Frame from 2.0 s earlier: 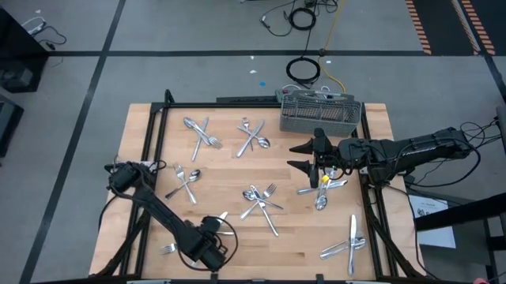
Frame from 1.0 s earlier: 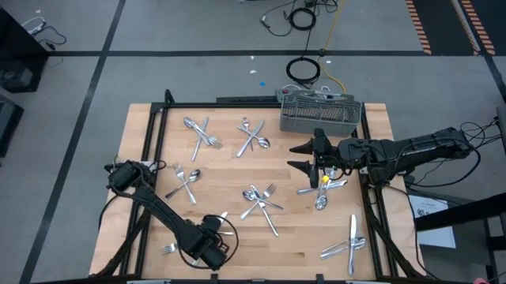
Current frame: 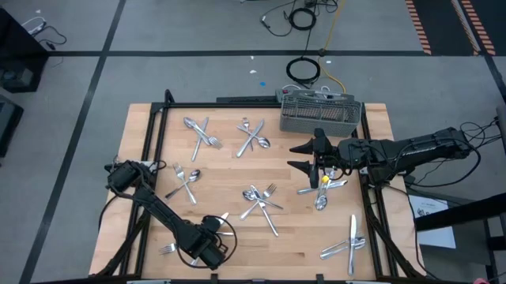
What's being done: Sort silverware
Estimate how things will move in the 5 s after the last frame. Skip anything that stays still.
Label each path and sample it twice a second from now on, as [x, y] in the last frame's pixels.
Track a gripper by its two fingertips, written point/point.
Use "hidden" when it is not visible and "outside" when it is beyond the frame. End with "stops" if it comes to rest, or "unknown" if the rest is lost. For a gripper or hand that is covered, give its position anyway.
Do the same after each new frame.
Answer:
silver table knife: [210, 239] [213, 235] [221, 223] [236, 200] [248, 163] [261, 126] [273, 97] [281, 99] [289, 101] [293, 106] [293, 106]
silver spoon: [208, 231] [205, 230] [201, 224] stops
robot's left gripper: [208, 239]/[210, 241] [210, 236]/[212, 238] [221, 222]/[224, 224] [232, 193]/[234, 196] [240, 165]/[243, 167] [260, 128]/[262, 130] [275, 92]/[277, 94] [292, 87]/[294, 89] [291, 88]/[293, 89] [287, 111]/[288, 113] [268, 163]/[268, 167]
robot's right gripper: [287, 161]/[289, 150] [287, 161]/[289, 150] [287, 161]/[289, 150] [288, 160]/[290, 150] [302, 153]/[304, 142] [316, 146]/[319, 136] [318, 143]/[321, 133] [318, 144]/[322, 135] [318, 144]/[322, 136] [317, 144]/[321, 136] [303, 153]/[306, 145]

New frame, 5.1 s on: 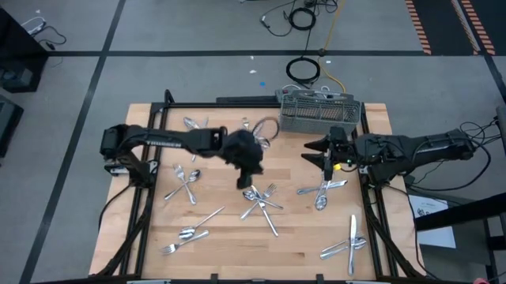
robot's left gripper: [262, 172]/[262, 175] [237, 198]/[236, 201] [229, 204]/[229, 208] [203, 147]/[205, 150] [192, 138]/[194, 139] [191, 141]/[194, 143] [198, 136]/[203, 139] [197, 134]/[202, 137] [197, 137]/[202, 140] stops
robot's right gripper: [301, 155]/[303, 147] [289, 168]/[291, 159] [275, 179]/[277, 170] [274, 181]/[275, 171] [273, 177]/[276, 169] [273, 171]/[276, 164] [273, 172]/[277, 164] [274, 172]/[277, 164] [274, 172]/[277, 165] [274, 175]/[277, 167] [276, 182]/[278, 173]

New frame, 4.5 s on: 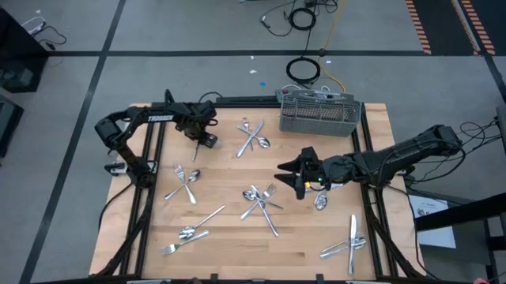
silver table knife: [200, 140] [200, 140] [200, 140] [198, 142] [198, 144] [198, 144] [198, 144] [197, 145] [196, 146] [192, 148] [187, 151]
robot's left gripper: [198, 139]/[203, 142] [198, 140]/[203, 142] [199, 141]/[201, 142] [196, 142]/[198, 143] [195, 141]/[198, 142] [195, 139]/[200, 142] [196, 141]/[201, 145] [197, 143]/[200, 145] [196, 143]/[199, 145] [194, 145]/[196, 147] [185, 153]/[187, 154]
robot's right gripper: [274, 175]/[277, 167] [276, 182]/[278, 173] [276, 184]/[278, 175] stops

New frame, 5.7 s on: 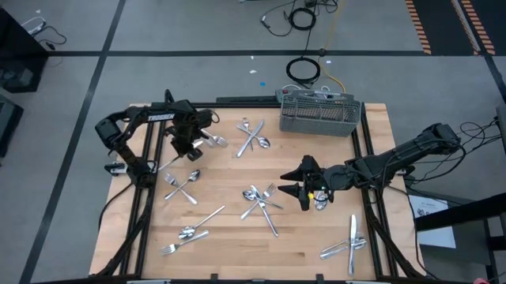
silver table knife: [180, 156] [211, 139] [239, 121] [265, 102] [276, 96] [284, 94] [290, 94] [290, 103] stops
robot's left gripper: [180, 155]/[182, 157] [211, 143]/[212, 145] [244, 120]/[245, 122] [266, 101]/[267, 104] [290, 84]/[291, 86] [291, 92]/[292, 94] [289, 95]/[291, 97] [287, 95]/[292, 102] [286, 85]/[291, 93] [291, 103]/[294, 113] [294, 119]/[296, 130]
robot's right gripper: [278, 187]/[280, 177] [277, 184]/[280, 174] [278, 182]/[281, 174] [294, 163]/[298, 156] [306, 149]/[311, 140] [309, 132]/[317, 126] [308, 133]/[315, 127] [306, 138]/[313, 131] [305, 142]/[311, 135] [305, 143]/[311, 136] [308, 147]/[314, 139]

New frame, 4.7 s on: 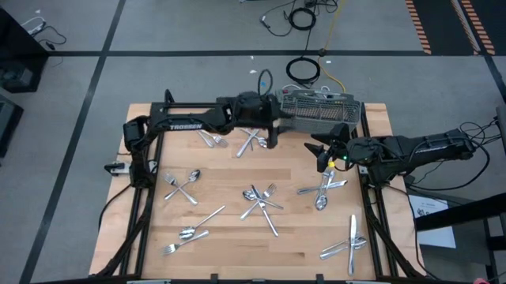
robot's left gripper: [294, 116]/[295, 127] [294, 119]/[296, 129] [295, 132]/[298, 142] [281, 146]/[279, 157] [264, 171]/[261, 181] [270, 174]/[269, 184] [268, 174]/[269, 184] [264, 197]/[259, 206] [273, 209]/[266, 217] [271, 210]/[264, 217] [267, 210]/[260, 217]
robot's right gripper: [305, 143]/[311, 136] [309, 151]/[314, 143] [304, 165]/[308, 157] [282, 175]/[285, 169] [263, 201]/[266, 196] [269, 208]/[272, 201] [287, 202]/[289, 193] [289, 201]/[292, 191] [291, 205]/[293, 196] [289, 214]/[292, 206] [288, 214]/[291, 206]

